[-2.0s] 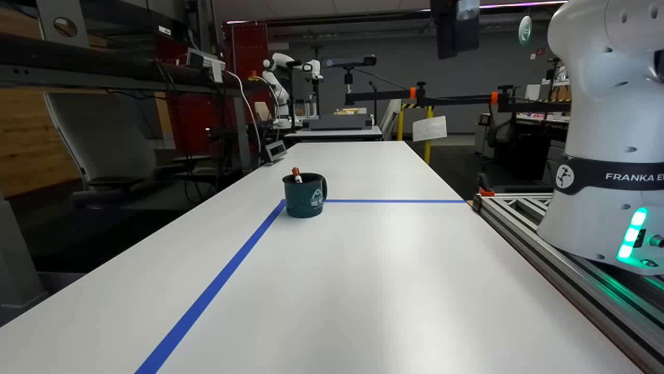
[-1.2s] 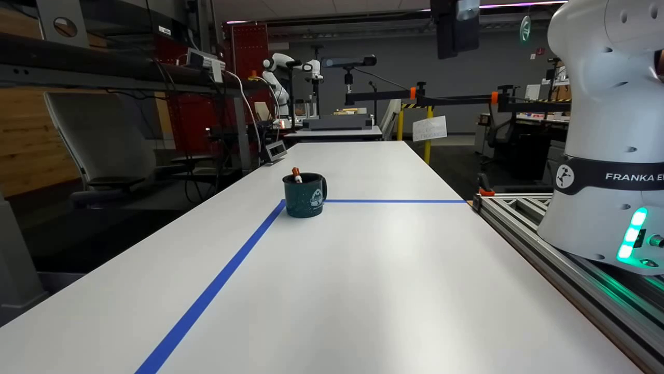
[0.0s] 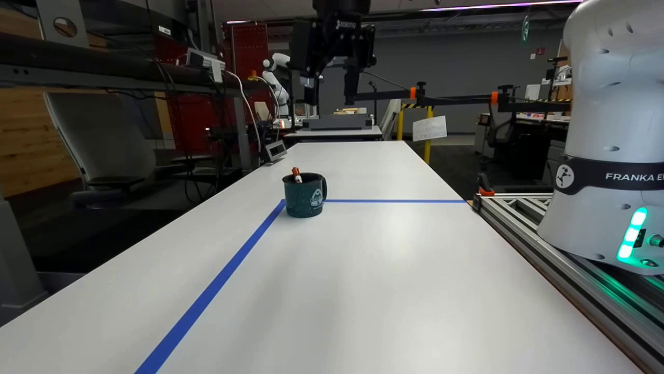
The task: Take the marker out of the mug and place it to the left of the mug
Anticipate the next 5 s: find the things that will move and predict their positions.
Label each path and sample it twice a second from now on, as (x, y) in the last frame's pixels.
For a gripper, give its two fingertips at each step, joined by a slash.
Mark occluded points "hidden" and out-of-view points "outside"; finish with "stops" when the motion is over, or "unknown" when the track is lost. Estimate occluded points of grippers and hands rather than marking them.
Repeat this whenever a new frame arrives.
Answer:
gripper: (347, 97)/(312, 105) (340, 103)/(307, 115) (346, 116)/(314, 131) (328, 121)/(294, 130) (327, 130)/(294, 136) (324, 144)/(292, 151) (315, 153)/(283, 159) (310, 152)/(279, 157) (313, 168)/(282, 175) (305, 175)/(279, 181) (306, 177)/(278, 183)

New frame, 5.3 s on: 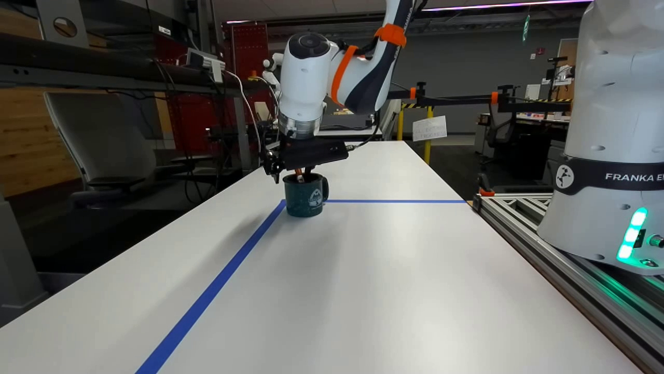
red Expo marker: (304, 190) (304, 190) (304, 190) (304, 190) (304, 190) (304, 190) (304, 190) (306, 177) (301, 163) (313, 180) (326, 198)
gripper: (305, 174)/(277, 181) (301, 159)/(275, 164) (309, 158)/(286, 163) (310, 166)/(291, 170) (309, 172)/(293, 176) (306, 176)/(291, 180) (301, 178)/(295, 180) (302, 163)/(295, 164) (296, 153)/(290, 154) (298, 166)/(293, 169) (318, 193)/(315, 197)

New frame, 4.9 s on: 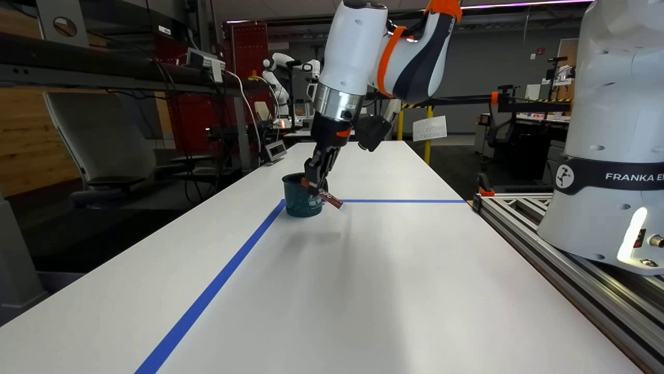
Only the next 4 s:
red Expo marker: (324, 195) (341, 212) stops
gripper: (315, 190)/(312, 193) (333, 209)/(331, 214) (333, 211)/(332, 216) (331, 197)/(326, 213) (333, 181)/(323, 201) (353, 182)/(342, 203) (356, 172)/(347, 191) (350, 161)/(346, 174) (349, 159)/(348, 171)

